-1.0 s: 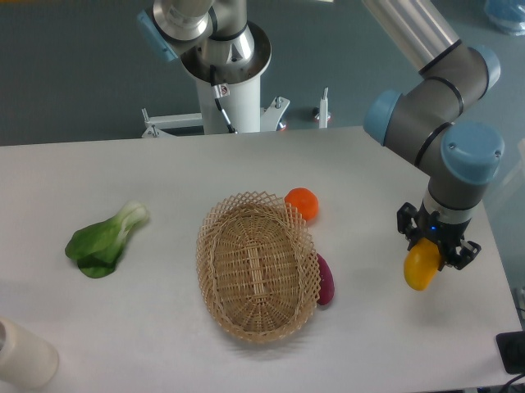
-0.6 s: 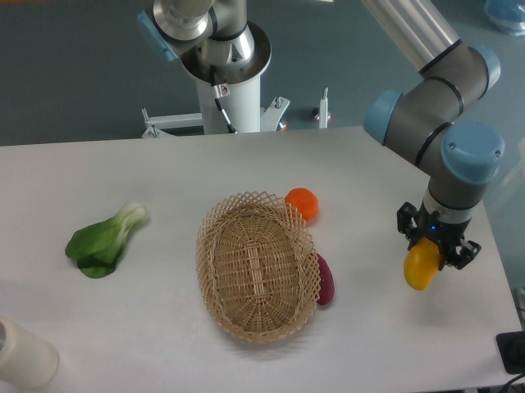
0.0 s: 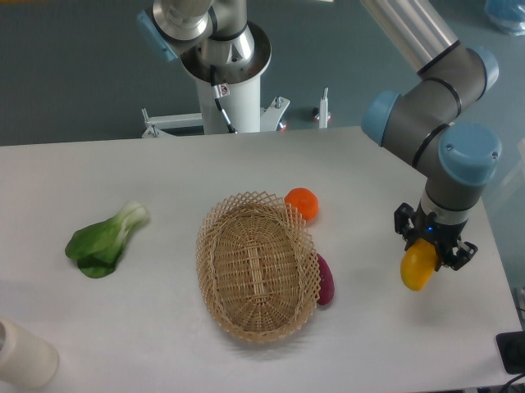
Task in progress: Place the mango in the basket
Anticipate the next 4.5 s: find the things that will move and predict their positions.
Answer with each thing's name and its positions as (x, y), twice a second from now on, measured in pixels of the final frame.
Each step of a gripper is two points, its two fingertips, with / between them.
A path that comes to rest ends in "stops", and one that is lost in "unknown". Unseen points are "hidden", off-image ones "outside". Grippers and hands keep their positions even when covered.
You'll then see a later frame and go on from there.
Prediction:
yellow mango: (425, 260) (396, 258) (335, 248) (292, 234) (250, 237) (240, 241) (242, 253) (243, 255) stops
gripper: (436, 266)/(415, 252) (411, 269)/(391, 254) (350, 254)/(333, 239) (299, 238)/(285, 222) (255, 244)/(242, 227) (246, 249)/(232, 233) (252, 253)/(231, 227) (265, 253)/(237, 222) (330, 253)/(295, 225) (409, 240)/(372, 211)

